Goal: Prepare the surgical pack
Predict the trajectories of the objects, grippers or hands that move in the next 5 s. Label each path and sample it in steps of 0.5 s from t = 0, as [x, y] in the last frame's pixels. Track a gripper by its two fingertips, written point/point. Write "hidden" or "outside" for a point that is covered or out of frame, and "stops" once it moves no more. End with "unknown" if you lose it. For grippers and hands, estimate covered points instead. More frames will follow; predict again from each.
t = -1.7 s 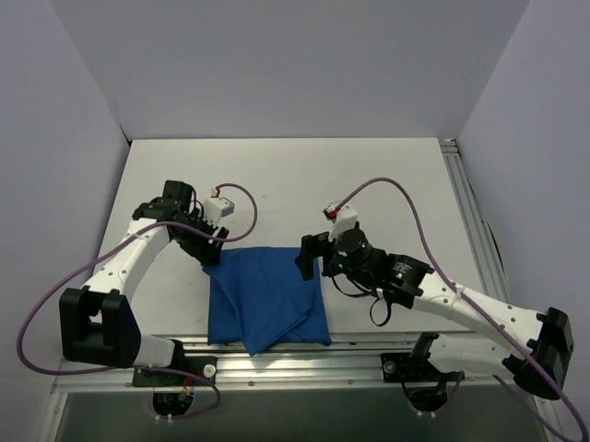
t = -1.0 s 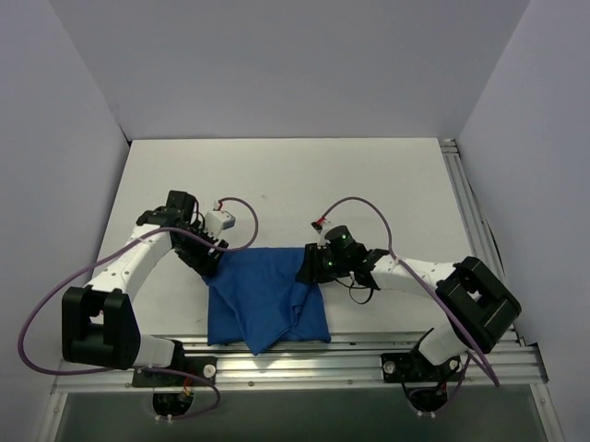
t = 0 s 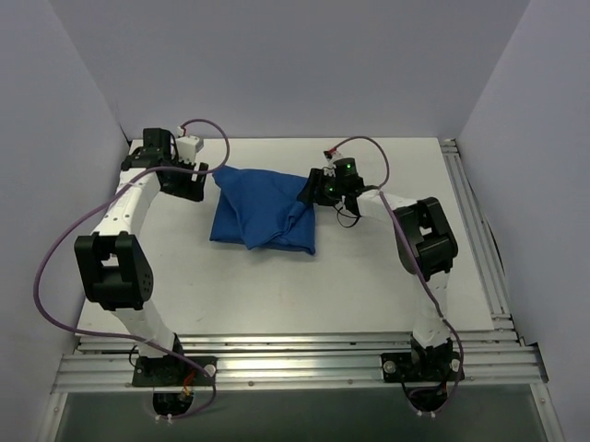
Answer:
blue folded surgical drape pack: [264, 210] [264, 210] [264, 210] [264, 211] [265, 215] [265, 220] [265, 221] stops
robot's left gripper: [178, 191]/[203, 198] [192, 175]/[217, 179] [214, 174]/[222, 174] [220, 178]/[220, 178] [218, 183]/[219, 183] [220, 200]/[220, 200] [195, 198]/[210, 200] [189, 210]/[205, 215] [194, 226]/[210, 228] stops
robot's right gripper: [299, 197]/[309, 198] [305, 189]/[322, 190] [304, 199]/[307, 200] [306, 198]/[306, 198] [310, 196]/[310, 196] [313, 213]/[313, 213] [314, 210]/[327, 212] [259, 251]/[272, 229] [255, 275]/[260, 251] [262, 252]/[262, 252] [268, 266]/[268, 266]

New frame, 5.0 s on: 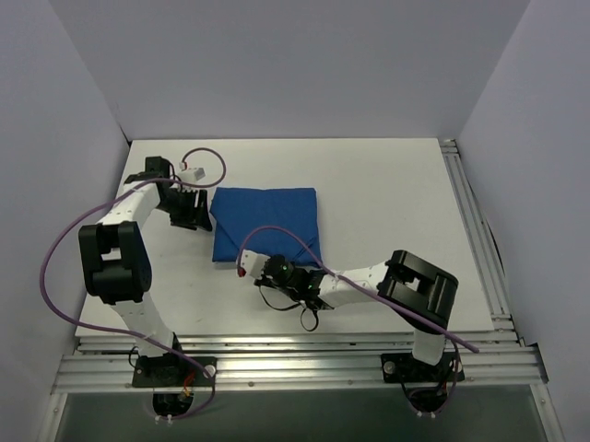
blue folded surgical drape pack: [266, 226] [266, 225] [266, 224] [266, 224] [266, 223] [266, 222] [266, 219] [265, 216] [262, 212] stops
robot's left gripper: [196, 228]/[212, 229] [205, 204]/[225, 213] [241, 210]/[252, 238] [250, 230]/[252, 260] [247, 233]/[248, 258] [247, 245]/[247, 245] [246, 237]/[247, 243] [248, 236]/[248, 237] [248, 230]/[248, 230] stops
robot's right gripper: [268, 265]/[268, 265] [270, 273]/[276, 263] [271, 273]/[277, 265] [289, 267]/[291, 265] [277, 259]/[280, 258] [269, 254]/[271, 253] [267, 252]/[269, 252] [267, 243]/[268, 243] [262, 232]/[263, 233] [257, 225]/[258, 225] [263, 217]/[264, 218]

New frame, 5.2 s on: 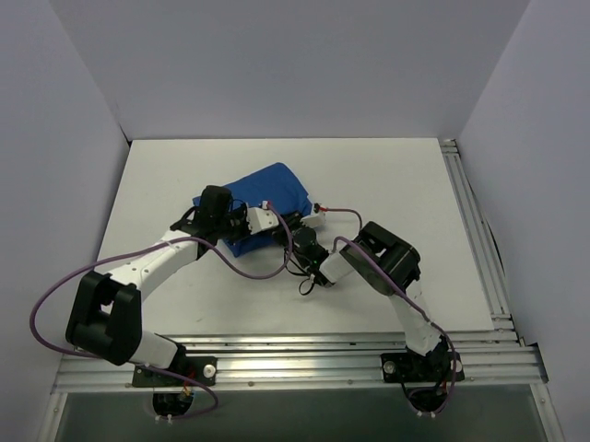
robot's left gripper: [251, 225]/[252, 228] [251, 232]/[253, 243] [259, 226]/[261, 234] [265, 224]/[268, 230] [258, 233]/[261, 240] [266, 219]/[274, 244] [261, 235]/[262, 239] [259, 235]/[259, 236] [257, 233]/[258, 242] [258, 223]/[259, 225] [239, 230]/[241, 233]
robot's right gripper: [264, 216]/[265, 217] [282, 232]/[287, 236] [298, 228]/[305, 229] [289, 206]/[289, 206] [294, 218]/[294, 218] [306, 212]/[314, 212] [301, 220]/[306, 221] [307, 224]/[307, 224] [308, 226]/[313, 226] [308, 198]/[314, 198] [294, 212]/[299, 212]

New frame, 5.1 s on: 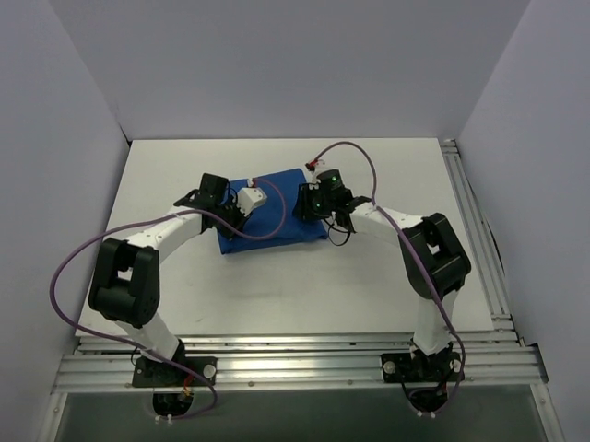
blue folded surgical drape pack: [266, 212] [266, 212] [276, 209] [297, 204] [352, 195] [390, 184] [382, 170] [377, 168] stops
robot's left gripper: [239, 229]/[241, 232] [203, 198]/[216, 207] [161, 217]/[178, 222] [163, 223]/[178, 228] [163, 223]/[178, 229] [164, 223]/[180, 229] [163, 223]/[180, 229] [163, 223]/[181, 229] [162, 221]/[182, 227] [155, 232]/[180, 238] [157, 244]/[181, 250]
robot's right gripper: [294, 212]/[299, 211] [301, 184]/[319, 181] [296, 198]/[307, 196] [313, 193]/[317, 193] [421, 205]/[422, 207] [405, 208]/[405, 211] [391, 193]/[391, 195] [383, 183]/[384, 206] [388, 168]/[408, 188] [404, 219]/[433, 232] [417, 219]/[446, 236]

